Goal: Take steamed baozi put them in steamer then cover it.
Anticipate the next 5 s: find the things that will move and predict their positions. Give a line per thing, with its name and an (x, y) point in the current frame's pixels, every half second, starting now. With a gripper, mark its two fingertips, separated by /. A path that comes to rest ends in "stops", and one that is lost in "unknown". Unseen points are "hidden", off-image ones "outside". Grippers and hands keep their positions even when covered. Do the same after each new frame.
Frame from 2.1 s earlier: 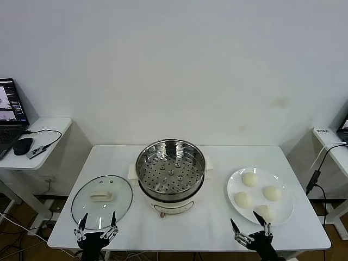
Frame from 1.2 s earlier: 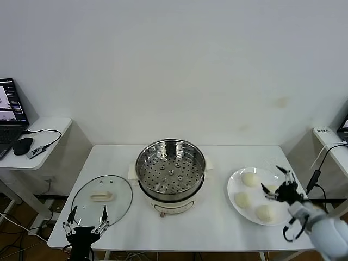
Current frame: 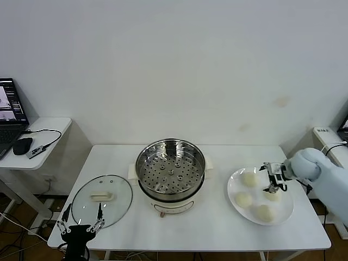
white baozi: (250, 179) (250, 179) (250, 179) (250, 177) (248, 167) (246, 157) (221, 152) (185, 149) (171, 154) (168, 155) (168, 156)
robot's left gripper: (73, 203)/(102, 202) (72, 202)/(100, 201) (72, 201)/(100, 201) (73, 201)/(101, 201) (73, 201)/(101, 200) (77, 198)/(105, 198) (73, 196)/(102, 196) (67, 195)/(96, 195) (61, 195)/(91, 194) stops
robot's right gripper: (259, 171)/(262, 190) (249, 169)/(253, 186) (250, 171)/(254, 186) (251, 175)/(253, 187) (253, 173)/(256, 184) (251, 155)/(253, 167) (217, 136)/(220, 149) (180, 143)/(187, 155) (166, 149)/(176, 158) (164, 152)/(175, 158) (162, 150)/(179, 159)

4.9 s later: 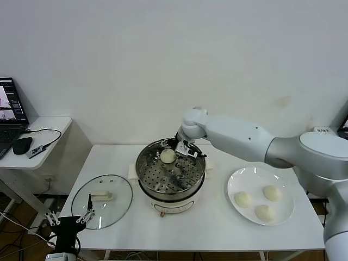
white baozi: (243, 200) (243, 200) (243, 200) (243, 200) (243, 200) (243, 200) (243, 200) (244, 197) (245, 183) (230, 162) (192, 154)
robot's left gripper: (61, 194)/(91, 193) (63, 194)/(93, 193) (70, 194)/(100, 194) (73, 194)/(102, 195) (72, 196)/(102, 197) (72, 197)/(102, 197) (73, 197)/(102, 197) (73, 197)/(102, 198) (73, 196)/(103, 197) (72, 193)/(102, 194) (68, 193)/(99, 193)
robot's right gripper: (163, 150)/(179, 159) (169, 141)/(186, 154) (213, 133)/(224, 152) (246, 160)/(252, 180) (250, 184)/(256, 204) (247, 190)/(252, 210) (244, 191)/(249, 208) (243, 193)/(247, 206) (249, 180)/(252, 192) (237, 149)/(239, 162) (196, 145)/(198, 159)

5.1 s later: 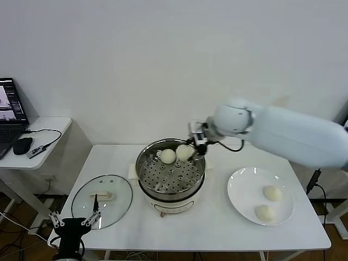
white baozi: (185, 152) (161, 164) (154, 168) stops
white baozi: (265, 213) (265, 213) (265, 213) (265, 213) (265, 213) (265, 213) (265, 213) (265, 213) (265, 213) (266, 214) (268, 207)
robot's left gripper: (67, 193)/(98, 193) (63, 193)/(94, 193) (61, 194)/(92, 193) (61, 194)/(92, 193) (63, 192)/(94, 192) (71, 190)/(101, 191) (74, 193)/(103, 194) (75, 194)/(104, 195) stops
robot's right gripper: (187, 147)/(189, 161) (162, 160)/(163, 174) (157, 163)/(157, 176) (157, 158)/(157, 177) (176, 150)/(179, 170) (226, 159)/(231, 180) (254, 184)/(260, 205) (264, 196)/(271, 217) (265, 204)/(272, 223) (266, 208)/(271, 222) (268, 203)/(272, 215)

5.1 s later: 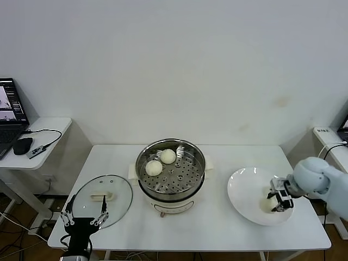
white baozi: (269, 205) (249, 174) (224, 159) (191, 168) (169, 176) (165, 179) stops
robot's left gripper: (76, 194)/(105, 195) (75, 191)/(104, 192) (72, 191)/(102, 192) (67, 191)/(97, 191) (65, 191)/(94, 191) (64, 191)/(94, 191) (64, 191)/(94, 191) (65, 188)/(95, 188) (72, 185)/(102, 186) (77, 186)/(106, 188) (78, 188)/(106, 190)
robot's right gripper: (268, 200)/(272, 212) (258, 170)/(260, 182) (222, 145)/(225, 157) (181, 156)/(187, 168) (166, 171)/(174, 180) (163, 176)/(172, 184) (161, 173)/(174, 185) (168, 156)/(182, 174) (215, 146)/(223, 167) (261, 170)/(266, 191) (276, 182)/(279, 202)

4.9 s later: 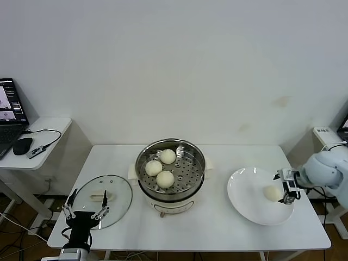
white baozi: (272, 193) (272, 193) (272, 193) (274, 187) (262, 165) (226, 156) (192, 154) (184, 163) (183, 164) stops
robot's right gripper: (274, 180)/(277, 201) (279, 184)/(281, 203) (275, 185)/(275, 202) (275, 185)/(275, 196) (266, 162)/(266, 174) (227, 141)/(227, 154) (194, 149)/(194, 162) (187, 159)/(187, 171) (186, 160)/(185, 172) (186, 156)/(185, 174) (192, 142)/(189, 163)

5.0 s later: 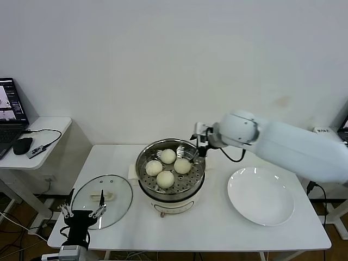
glass lid with cream handle: (102, 202) (102, 202) (102, 202) (102, 202) (102, 202) (102, 202) (102, 201) (102, 201) (100, 201) (89, 196) (78, 191)
robot's left gripper: (75, 188)/(103, 189) (79, 188)/(106, 190) (82, 191)/(109, 193) (87, 185)/(109, 194) (100, 187)/(107, 201) (96, 180)/(98, 194) (97, 176)/(98, 190) (102, 173)/(104, 186) (103, 179)/(104, 185) (95, 178)/(96, 179) (74, 163)/(74, 164)
robot's right gripper: (192, 142)/(189, 163) (214, 128)/(204, 148) (253, 122)/(231, 134) (287, 163)/(263, 167) (294, 187)/(270, 187) (294, 197)/(270, 197) (295, 201)/(270, 200) (296, 202)/(271, 201) (296, 201)/(271, 201) (291, 200)/(267, 200) (284, 198)/(260, 200)

